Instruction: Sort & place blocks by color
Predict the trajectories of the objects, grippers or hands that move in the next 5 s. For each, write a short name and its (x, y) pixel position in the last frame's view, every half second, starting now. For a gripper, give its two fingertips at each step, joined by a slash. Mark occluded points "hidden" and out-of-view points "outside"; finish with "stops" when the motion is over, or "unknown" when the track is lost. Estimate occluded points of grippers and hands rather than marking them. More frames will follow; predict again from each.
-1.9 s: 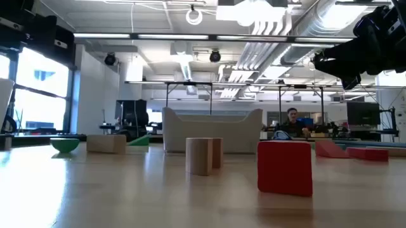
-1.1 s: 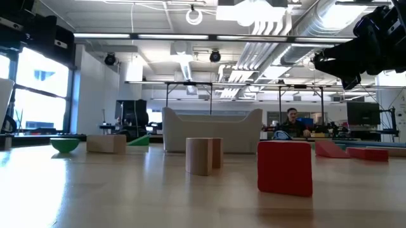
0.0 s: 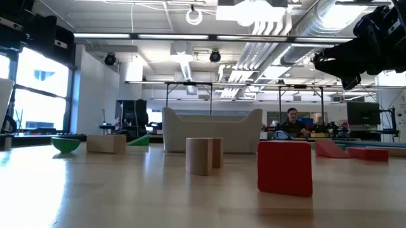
robot's left gripper: (53, 22)/(12, 5) (53, 22)/(12, 5) (53, 23)/(12, 5) (53, 22)/(12, 5) (53, 22)/(12, 5) (53, 22)/(12, 5) (53, 22)/(12, 5) (53, 22)/(12, 5) (53, 22)/(12, 5) (53, 22)/(12, 5) (53, 17)/outside
robot's right gripper: (322, 56)/(315, 66) (322, 56)/(315, 66) (322, 56)/(315, 66) (322, 56)/(315, 66) (322, 56)/(315, 66) (322, 56)/(315, 66) (322, 56)/(315, 66) (322, 56)/(315, 66) (330, 48)/(323, 67) stops

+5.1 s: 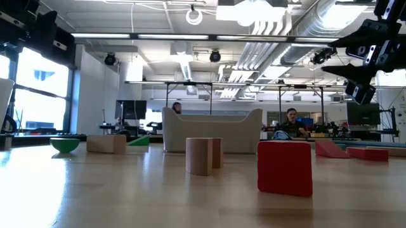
red wedge block: (330, 149) (330, 149) (330, 149) (330, 149) (330, 149) (330, 149) (330, 149) (330, 149) (331, 149) (331, 148) (283, 110)
robot's left gripper: (53, 17)/outside (53, 16)/outside (56, 18)/outside (68, 26)/(37, 5) (86, 37)/(66, 20) (89, 39)/(71, 23) (89, 39)/(71, 23) (89, 39)/(71, 23) (89, 39)/(71, 23) (91, 39)/(74, 25) (94, 41)/(79, 28)
robot's right gripper: (326, 49)/(321, 68) (318, 36)/(313, 54) outside/(317, 17) (313, 15)/(317, 32) (312, 61)/(326, 72) (314, 105)/(332, 110) (321, 130)/(340, 132) (315, 144)/(334, 145) (318, 154)/(336, 154) (314, 149)/(324, 149) (270, 109)/(277, 110)

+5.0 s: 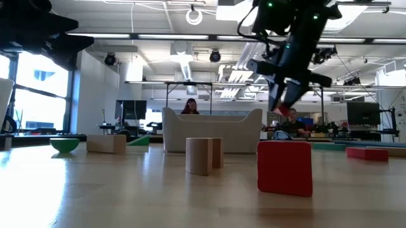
red wedge block: (283, 110) (263, 96) (242, 83) (228, 91) (224, 111) (223, 116) hidden hidden hidden hidden hidden
robot's left gripper: (94, 41)/(79, 28) (96, 42)/(84, 32) (101, 49)/(96, 43) (102, 52)/(98, 44) (101, 35)/(97, 28) (108, 38)/(106, 33) (122, 67)/(118, 65) (127, 84)/(119, 83) (127, 103)/(116, 103) (121, 126)/(108, 130) (113, 142)/(98, 146)
robot's right gripper: (270, 109)/(277, 110) (244, 91)/(250, 92) (232, 76)/(237, 79) (223, 88)/(228, 89) (215, 111)/(220, 112) (215, 114)/(222, 115) (212, 110)/(221, 113) (209, 87)/(217, 91) (207, 73)/(215, 78) (205, 71)/(212, 76) (209, 77)/(216, 82)

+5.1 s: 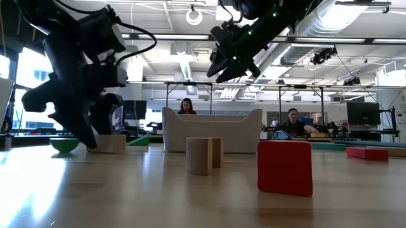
plain wooden rectangular block: (107, 144) (110, 143) (113, 137) (104, 113) (61, 81) (14, 39) hidden hidden hidden hidden hidden
robot's left gripper: (113, 145)/(97, 149) (111, 147)/(105, 150) (114, 141)/(108, 144) (108, 118)/(100, 120) (65, 88)/(53, 90) outside outside outside outside outside outside
robot's right gripper: (208, 76)/(216, 81) (204, 70)/(212, 76) (217, 80)/(225, 84) (230, 89)/(238, 90) (245, 94)/(252, 93) (250, 91)/(259, 88) (255, 96)/(264, 93) (264, 103)/(272, 99) (276, 109)/(284, 105) (287, 112)/(294, 107) (299, 120)/(305, 116)

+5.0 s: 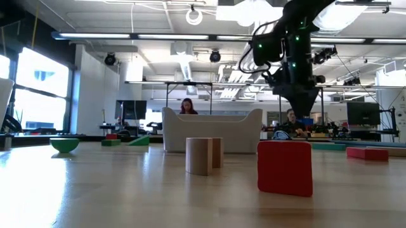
flat teal-green block: (329, 146) (329, 146) (329, 146) (329, 146) (329, 146) (329, 146) (327, 142) (322, 131) (295, 107) (263, 81) (244, 77)
robot's left gripper: outside (76, 6)/outside (98, 23)/(92, 18) (98, 28)/(91, 24) (97, 28)/(91, 24) (96, 29)/(89, 24) (96, 29)/(89, 24) (105, 38)/(101, 34) (111, 52)/(112, 49) (118, 63)/(124, 62) (116, 71)/(125, 71)
robot's right gripper: (301, 120)/(307, 117) (316, 123)/(323, 119) (320, 128)/(326, 126) (315, 130)/(322, 128) (321, 141)/(327, 139) (325, 148)/(331, 146) (329, 148)/(332, 147) (321, 133)/(323, 132) (293, 104)/(295, 104) (258, 78)/(260, 80) (232, 50)/(234, 52)

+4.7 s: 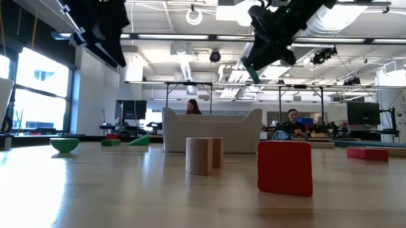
flat teal-green block: (251, 70) (240, 81) (229, 91) (218, 102) hidden hidden hidden hidden hidden hidden hidden
green rectangular block: (111, 142) (111, 142) (111, 142) (111, 142) (111, 142) (111, 142) (111, 142) (112, 142) (119, 137) (136, 117) (164, 87)
robot's left gripper: (118, 66)/(125, 67) (115, 72)/(124, 73) (118, 79)/(128, 78) (118, 100)/(127, 101) (116, 115)/(125, 117) (113, 124)/(122, 126) (109, 133)/(119, 135) (106, 142)/(115, 146) (113, 138)/(115, 139) (127, 116)/(129, 117) (163, 86)/(164, 85)
robot's right gripper: (245, 66)/(247, 68) (227, 51)/(229, 53) (215, 83)/(217, 85) (214, 99)/(216, 101) (214, 99)/(218, 101) (214, 99)/(219, 101) (217, 102)/(221, 103) (217, 102)/(221, 104) (217, 101)/(220, 104) (228, 77)/(232, 83) (271, 97)/(276, 101)

